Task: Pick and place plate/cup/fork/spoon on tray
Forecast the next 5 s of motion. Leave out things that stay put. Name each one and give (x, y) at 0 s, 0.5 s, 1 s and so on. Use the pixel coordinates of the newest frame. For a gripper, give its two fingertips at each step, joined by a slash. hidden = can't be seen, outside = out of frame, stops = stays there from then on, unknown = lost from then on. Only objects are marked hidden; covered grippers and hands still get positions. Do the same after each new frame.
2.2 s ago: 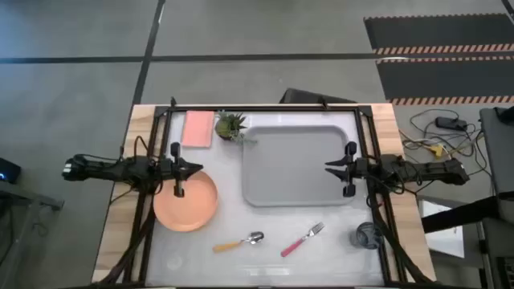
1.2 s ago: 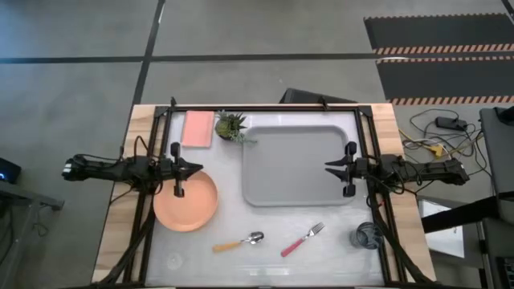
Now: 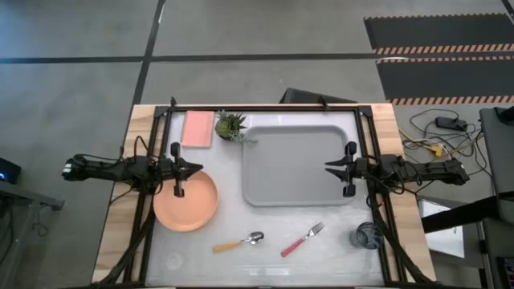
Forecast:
robot's left gripper: (204, 168)/(204, 168) (204, 168)/(204, 168) (204, 168)/(204, 168) (196, 159)/(196, 159) (193, 157)/(193, 157) (202, 149)/(202, 149) (225, 162)/(225, 162) (219, 198)/(219, 198) (230, 214)/(230, 214) (215, 215)/(215, 215) (215, 215)/(217, 216)
robot's right gripper: (325, 169)/(325, 166) (325, 169)/(325, 166) (325, 168)/(325, 165) (326, 162)/(327, 159) (330, 158)/(330, 155) (333, 155)/(334, 151) stops

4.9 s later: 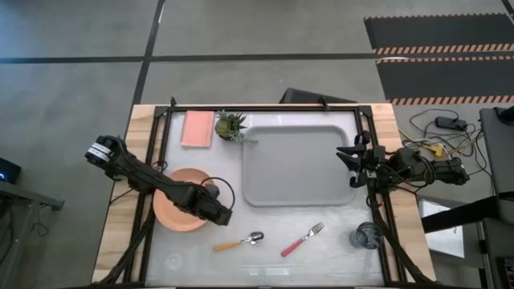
orange plate: (186, 200) (186, 200) (186, 200) (202, 193) (230, 182) (260, 159) (273, 152) (273, 154) (272, 154) (272, 153) (276, 160)
robot's left gripper: (214, 215)/(215, 215) (211, 211)/(217, 214) (213, 211)/(215, 212) (220, 221)/(220, 221) (239, 210)/(239, 210) (263, 187)/(263, 187) (276, 180)/(276, 180) (276, 180)/(276, 180) (276, 181)/(276, 181) (276, 181)/(276, 181) (275, 177)/(276, 180)

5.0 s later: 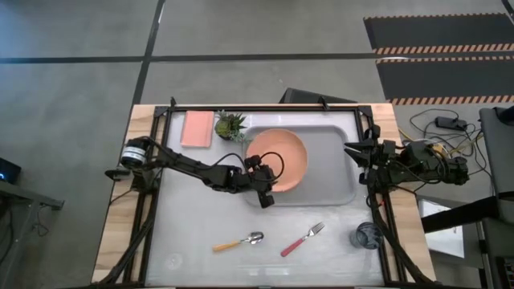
orange plate: (276, 160) (285, 166) (282, 165) (280, 163) stops
robot's left gripper: (275, 177)/(276, 180) (275, 170)/(277, 174) (272, 169)/(273, 170) (262, 158)/(262, 158) (268, 166)/(268, 166) (258, 165)/(258, 165) (235, 159)/(235, 159) (226, 156)/(226, 156) (227, 154)/(227, 154) (220, 143)/(220, 143) (219, 143)/(219, 143)
robot's right gripper: (340, 150)/(340, 146) (340, 150)/(340, 146) (339, 150)/(340, 147) (339, 150)/(339, 147) (335, 153)/(335, 150) (310, 168)/(310, 166) (289, 210)/(290, 209) (306, 241)/(308, 240) (291, 246)/(292, 246) (298, 246)/(305, 245) (300, 240)/(310, 240)

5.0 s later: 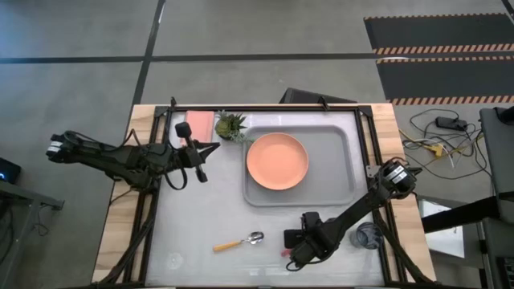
fork with pink handle: (303, 240) (303, 241) (304, 242) (306, 243) (305, 236) (306, 202) (316, 167) (328, 165) (331, 166) stops
robot's right gripper: (300, 240)/(310, 240) (300, 242)/(310, 241) (304, 242)/(308, 241) (304, 242)/(304, 242) (303, 236)/(303, 236) (301, 202)/(302, 202) (315, 162)/(315, 162) (325, 162)/(325, 162) (327, 163)/(328, 163) (327, 163)/(331, 162) (320, 164)/(325, 163)

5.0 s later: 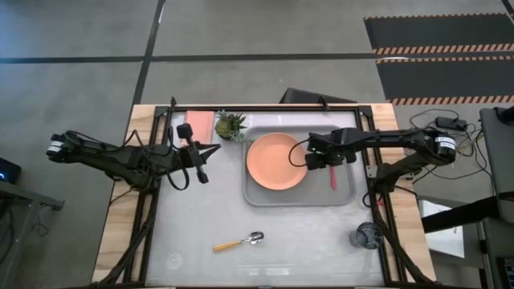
spoon with yellow handle: (239, 242) (239, 242) (239, 242) (239, 242) (239, 242) (239, 242) (239, 242) (238, 241) (238, 238) (239, 234) (240, 208)
robot's left gripper: (220, 144)/(220, 144) (221, 145)/(221, 145) (225, 169)/(225, 169) (234, 187)/(234, 187) (229, 227)/(229, 227) (229, 235)/(229, 235) (238, 236)/(238, 246) (239, 238)/(239, 245) (236, 237)/(236, 238) (240, 232)/(240, 234) (250, 206)/(251, 208)
robot's right gripper: (320, 164)/(325, 163) (301, 172)/(304, 171) (296, 200)/(296, 200) (284, 205)/(284, 205) (287, 198)/(287, 198) (289, 203)/(289, 203) (289, 204)/(289, 204) (289, 204)/(289, 204) (289, 204)/(289, 204) (289, 203)/(289, 203) (283, 198)/(283, 197)

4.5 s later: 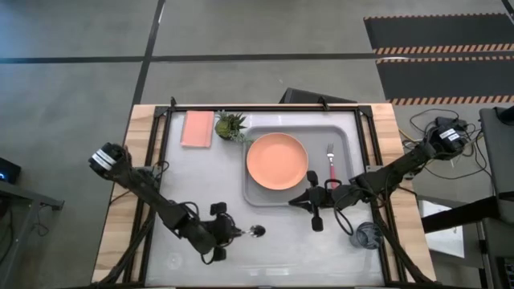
spoon with yellow handle: (239, 234) (240, 208) (242, 182) (242, 184) (243, 182) (250, 177) (257, 173) (285, 170) (313, 168) (319, 167) (318, 168)
robot's left gripper: (240, 232)/(240, 234) (250, 206)/(251, 208) (244, 178)/(245, 180) (244, 180)/(246, 182) (244, 180)/(245, 182) (244, 180)/(246, 182) (242, 179)/(247, 188) (232, 170)/(237, 180) (223, 160)/(229, 171) stops
robot's right gripper: (289, 203)/(289, 203) (283, 198)/(283, 197) (271, 192)/(274, 181) (258, 183)/(263, 172) (253, 174)/(256, 167) (254, 171)/(254, 171) (257, 166)/(257, 166) (300, 148)/(300, 148) (314, 150)/(314, 150) (316, 149)/(316, 149) (313, 153)/(313, 153)

